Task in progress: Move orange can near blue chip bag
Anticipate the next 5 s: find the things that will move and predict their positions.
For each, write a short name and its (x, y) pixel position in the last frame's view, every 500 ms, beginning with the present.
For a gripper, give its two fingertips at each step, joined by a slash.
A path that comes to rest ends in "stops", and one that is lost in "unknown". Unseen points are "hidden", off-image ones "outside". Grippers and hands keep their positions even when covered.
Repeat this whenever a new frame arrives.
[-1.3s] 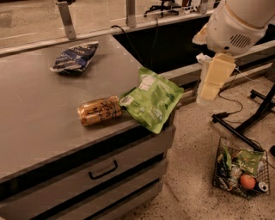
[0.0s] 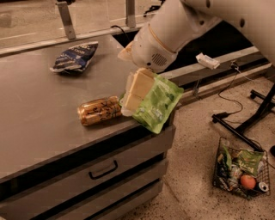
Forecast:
orange can: (100, 111) (100, 111) (100, 111) (100, 111) (100, 111) (100, 111) (100, 111) (100, 111) (96, 113) (94, 111) (96, 100)
robot gripper: (126, 113)/(120, 56) (122, 125)/(121, 69) (118, 133)/(118, 77) (115, 135)/(112, 79) (115, 138)/(110, 81) (116, 139)/(109, 82) (116, 140)/(109, 83) (115, 139)/(108, 87) (113, 132)/(108, 96) (112, 124)/(108, 98) (114, 113)/(110, 88)

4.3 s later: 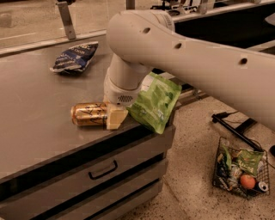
orange can: (93, 114) (95, 104) (98, 93) (107, 72) (110, 64) (113, 63) (119, 61) (121, 57) (121, 53) (113, 55) (107, 58)
green chip bag: (154, 101) (154, 100) (155, 100) (161, 95) (163, 93) stops
robot gripper: (112, 127)/(107, 102) (114, 117)/(109, 92) (116, 107)/(111, 82) (123, 85)/(121, 61) (125, 77)/(124, 55) (127, 76)/(125, 54) (132, 73)/(130, 52) (134, 69)/(132, 48) (135, 65)/(132, 45) (126, 66)/(124, 47) (120, 69)/(118, 50)

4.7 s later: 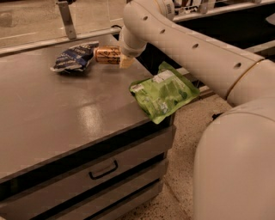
orange can: (111, 55) (105, 59) (103, 60) (104, 59) (106, 57) (106, 59) stops
robot gripper: (124, 67)/(122, 47) (118, 70)/(116, 51) (116, 72)/(113, 52) (115, 72)/(113, 50) (115, 73)/(111, 44) stops

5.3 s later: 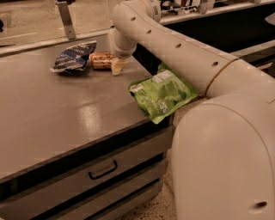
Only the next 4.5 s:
robot gripper: (116, 74)/(111, 43) (116, 74)/(111, 43) (116, 74)/(111, 43) (116, 74)/(111, 43) (116, 74)/(111, 43) (115, 72)/(111, 45) (113, 67)/(108, 47) (117, 70)/(109, 28) (121, 69)/(111, 19) (124, 67)/(113, 17)

